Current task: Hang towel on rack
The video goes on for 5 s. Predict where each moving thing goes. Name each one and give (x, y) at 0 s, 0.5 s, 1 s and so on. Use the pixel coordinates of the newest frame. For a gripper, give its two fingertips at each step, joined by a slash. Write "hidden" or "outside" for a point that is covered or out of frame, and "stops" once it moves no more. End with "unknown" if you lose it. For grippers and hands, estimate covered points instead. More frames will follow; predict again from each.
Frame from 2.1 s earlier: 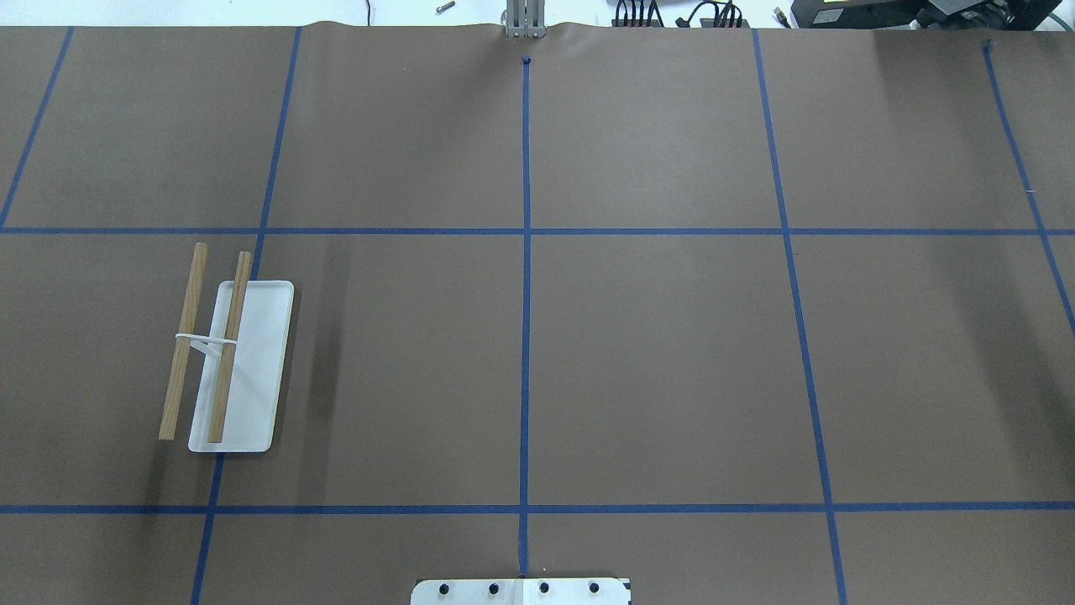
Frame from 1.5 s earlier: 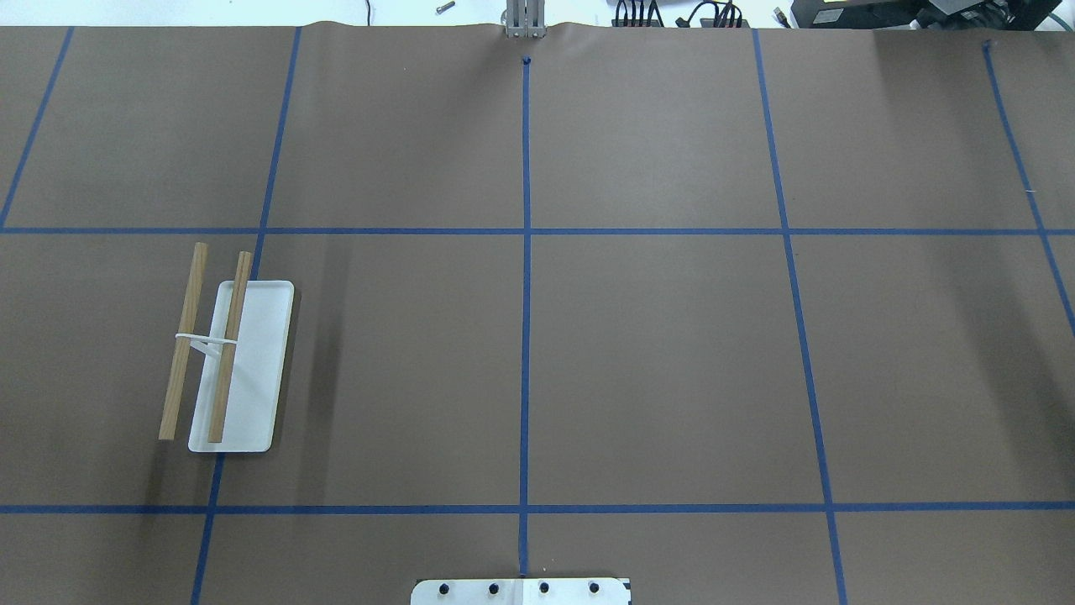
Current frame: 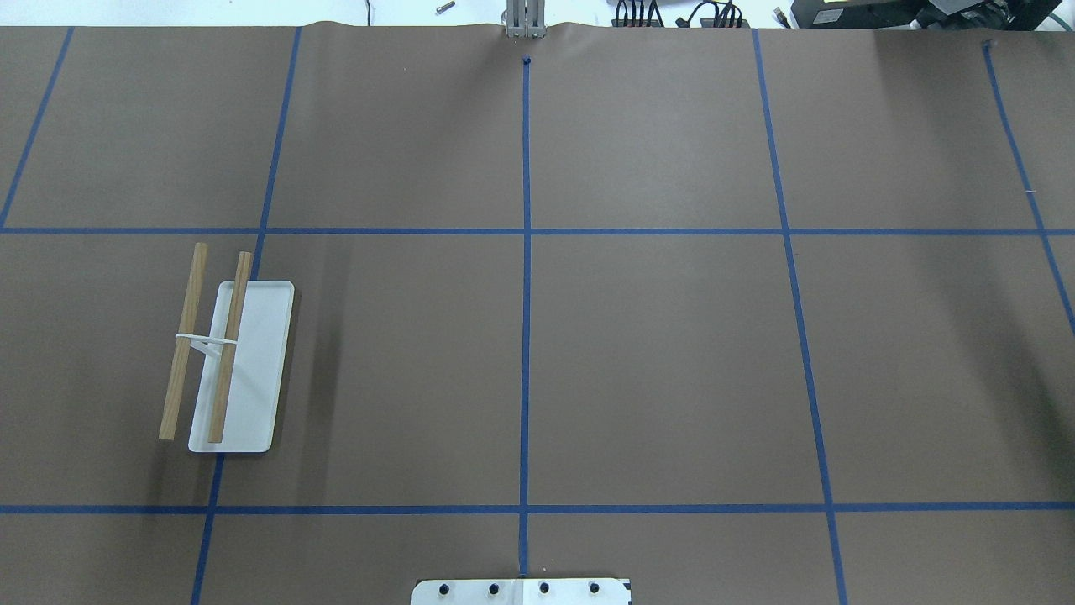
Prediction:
grey towel with blue underside: hidden hidden hidden hidden hidden hidden hidden hidden (976, 153) (855, 146) (716, 154)
robot's left gripper: outside outside outside outside outside outside outside outside outside outside (140, 138)/(194, 123)
robot's right gripper: outside outside outside outside outside outside outside outside (1005, 139)/(1006, 138) (844, 117)/(845, 117) (689, 142)/(690, 141)

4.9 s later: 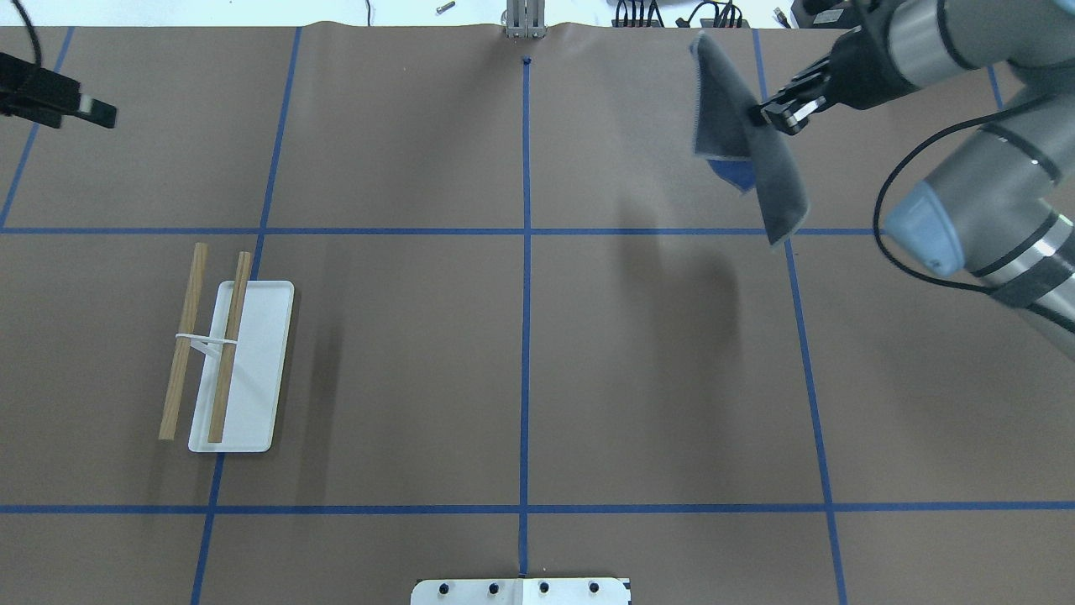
grey towel with blue underside: (746, 140) (597, 210) (544, 240) (505, 262) (502, 268) (505, 272) (485, 279) (468, 268) (405, 257) (311, 291) (235, 289)
robot's left gripper: (103, 129)/(155, 122) (273, 173)/(328, 138) (374, 190)/(423, 136) (411, 206)/(454, 155) (431, 218)/(467, 178) (453, 199)/(454, 199) (453, 199)/(453, 198) (442, 199)/(443, 198) (387, 210)/(388, 209) (270, 250)/(271, 249) (156, 261)/(157, 260)
robot's right gripper: (718, 129)/(719, 128) (591, 194)/(592, 193) (525, 237)/(526, 235) (497, 251)/(498, 250) (488, 248)/(490, 247) (496, 251)/(497, 249) (491, 266)/(504, 253) (512, 266)/(563, 230) (660, 196)/(721, 170) (795, 165)/(859, 146) (878, 162)/(945, 147)

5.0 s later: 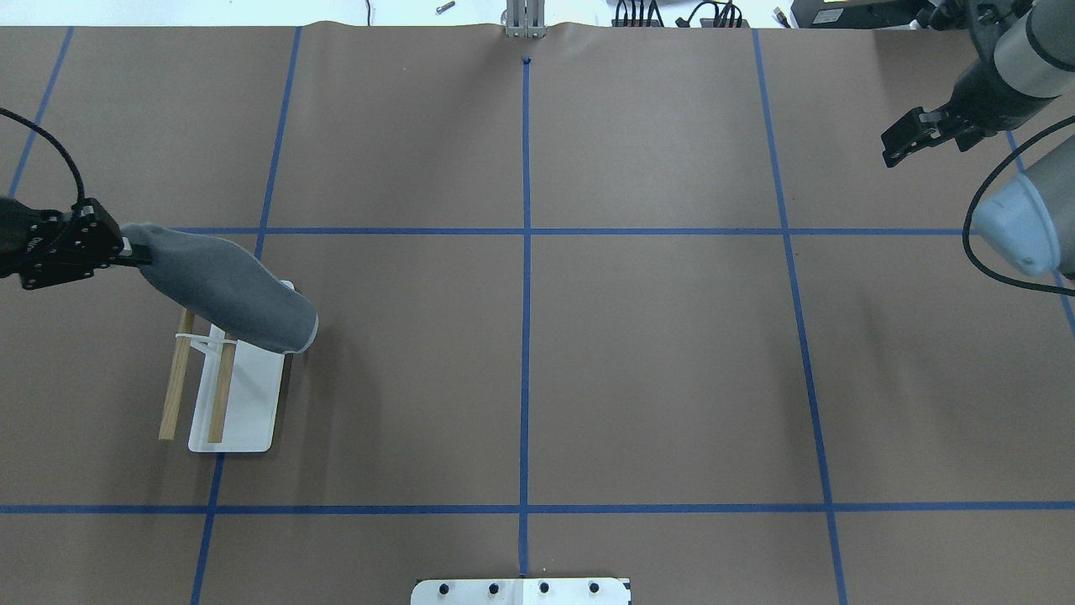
grey towel with blue underside: (228, 289) (200, 285) stops
robot's left gripper: (149, 261)/(150, 260) (102, 270)/(104, 268) (56, 274)/(91, 259) outside outside outside outside outside outside stops
robot's right gripper: (882, 162)/(948, 147) (925, 163)/(989, 148) (986, 153)/(1046, 139) (1064, 159)/outside outside outside outside outside outside outside outside

